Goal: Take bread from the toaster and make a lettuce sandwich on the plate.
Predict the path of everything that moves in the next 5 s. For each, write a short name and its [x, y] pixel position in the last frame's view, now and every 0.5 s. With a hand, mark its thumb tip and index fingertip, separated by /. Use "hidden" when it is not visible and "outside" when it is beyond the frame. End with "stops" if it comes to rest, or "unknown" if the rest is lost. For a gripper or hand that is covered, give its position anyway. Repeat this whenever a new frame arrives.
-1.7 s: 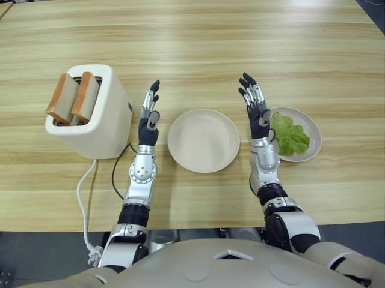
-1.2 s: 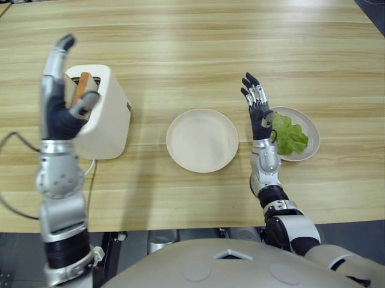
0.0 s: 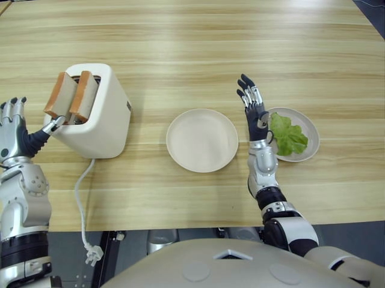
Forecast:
slice of bread: [63, 98] [65, 98] [66, 97] [67, 97] [69, 97] [72, 95] [72, 95] [51, 69] [134, 64] [175, 76] [186, 101]
slice of bread: [86, 98] [88, 97] [89, 97] [89, 96] [90, 96] [92, 95] [92, 95] [93, 95] [98, 94] stops
green lettuce leaf: [288, 135] [289, 135] [289, 136] [289, 136] [289, 136] [290, 136] [290, 136] [291, 137] [295, 138] stops
round beige plate: [202, 140] [203, 140] [203, 140] [203, 140] [203, 140] [205, 140] [205, 140] [205, 140] [208, 139] stops
left robot hand: [64, 118]/[25, 97] [60, 111]/[39, 96] [60, 108]/[50, 96] [63, 108]/[54, 97] [63, 107]/[57, 96] [75, 108]/[60, 103] [70, 109]/[60, 104] [31, 57]/[14, 49] [114, 40]/[100, 30] [158, 50]/[146, 40] [175, 76]/[166, 69]
right robot hand: [266, 114]/[242, 74] [265, 114]/[240, 75] [264, 115]/[239, 75] [263, 115]/[239, 76] [263, 115]/[238, 76] [262, 115]/[238, 76] [262, 115]/[238, 76] [259, 116]/[235, 79] [289, 107]/[272, 61] [295, 111]/[286, 67] [285, 125]/[285, 89]

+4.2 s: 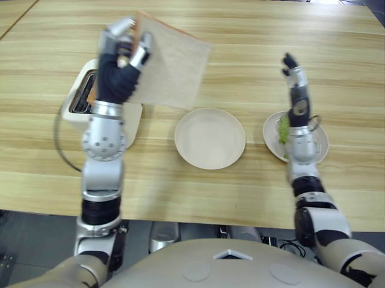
slice of bread: [168, 62] [179, 86] [191, 110] [201, 131] [207, 137] stops
green lettuce leaf: [297, 139] [296, 138] [295, 138] [295, 138] [295, 138] [295, 136] [297, 131] [296, 127] [271, 119] [229, 108] [206, 127]
left robot hand: [148, 34]/[135, 23] [165, 60]/[154, 52] [182, 87]/[173, 81] [194, 106]/[187, 99] [177, 90]/[165, 73] [126, 72]/[104, 40] [128, 81]/[111, 52] [136, 86]/[120, 59] [141, 87]/[125, 61] [143, 85]/[127, 59] [140, 84]/[123, 55]
right robot hand: [301, 103]/[287, 54] [291, 117]/[286, 76] [281, 131]/[284, 97] [273, 141]/[283, 114] [272, 142]/[282, 116] [277, 153]/[286, 130] [292, 149]/[298, 132] [293, 141]/[295, 126] [270, 131]/[270, 119] [235, 121]/[232, 111] [214, 135]/[210, 125]

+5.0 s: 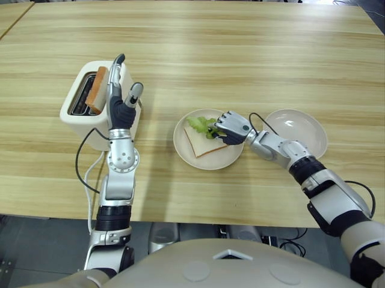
slice of bread: [207, 137] [206, 137] [206, 137] [206, 137] [206, 137] [206, 137] [209, 137] [216, 136] [220, 135] stops
slice of bread: [100, 92] [100, 92] [100, 92] [100, 92] [99, 91] [99, 90] [105, 77] [121, 42] [160, 58] [205, 88] [220, 98]
green lettuce leaf: [206, 127] [205, 129] [204, 132] [204, 133] [204, 133] [204, 133] [207, 133] [214, 133] [219, 132] stops
round beige plate: [209, 139] [208, 139] [208, 139] [208, 139] [208, 139] [208, 139] [210, 139] [218, 139] [223, 138] [228, 137] [226, 137]
left robot hand: [140, 84]/[123, 55] [135, 84]/[103, 38] [130, 84]/[84, 22] [116, 88]/[66, 33] [102, 97]/[64, 72] [102, 102]/[80, 88] [100, 86]/[87, 76] [109, 45]/[93, 33] [145, 58]/[133, 47] [189, 83]/[180, 76] [203, 93]/[197, 87]
right robot hand: [214, 135]/[210, 125] [217, 131]/[212, 107] [219, 127]/[213, 89] [223, 125]/[218, 79] [226, 124]/[222, 79] [226, 125]/[222, 80] [227, 126]/[223, 81] [229, 125]/[228, 80] [232, 131]/[232, 85] [235, 137]/[236, 91] [236, 139]/[237, 93]

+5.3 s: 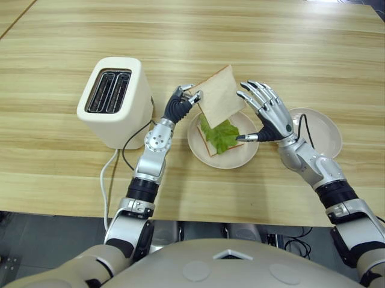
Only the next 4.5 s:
slice of bread: [220, 136] [215, 136] [213, 136] [214, 136] [215, 135] [212, 132] [206, 117] [205, 106] [208, 103] [211, 100]
slice of bread: [217, 97] [218, 117] [219, 129] [219, 129] [220, 129] [217, 126] [209, 111] [208, 101] [212, 97] [215, 94]
green lettuce leaf: [218, 133] [214, 132] [212, 132] [213, 132] [214, 132] [211, 129] [204, 114] [204, 104] [207, 101] [211, 98]
round beige plate: [223, 139] [217, 137] [215, 137] [216, 137] [216, 137] [213, 133] [206, 118] [205, 107] [208, 104] [212, 101]
left robot hand: [200, 92]/[194, 86] [203, 99]/[199, 94] [200, 112]/[200, 106] [192, 131]/[195, 123] [196, 175]/[201, 169] [204, 184]/[208, 179] [201, 155]/[205, 148] [192, 134]/[195, 123] [181, 122]/[184, 102] [171, 109]/[173, 81]
right robot hand: [236, 138]/[236, 92] [237, 139]/[238, 93] [237, 142]/[237, 105] [237, 146]/[232, 134] [230, 178]/[224, 175] [224, 182]/[219, 179] [221, 155]/[218, 152] [231, 136]/[223, 125] [249, 123]/[232, 99] [268, 110]/[241, 74]

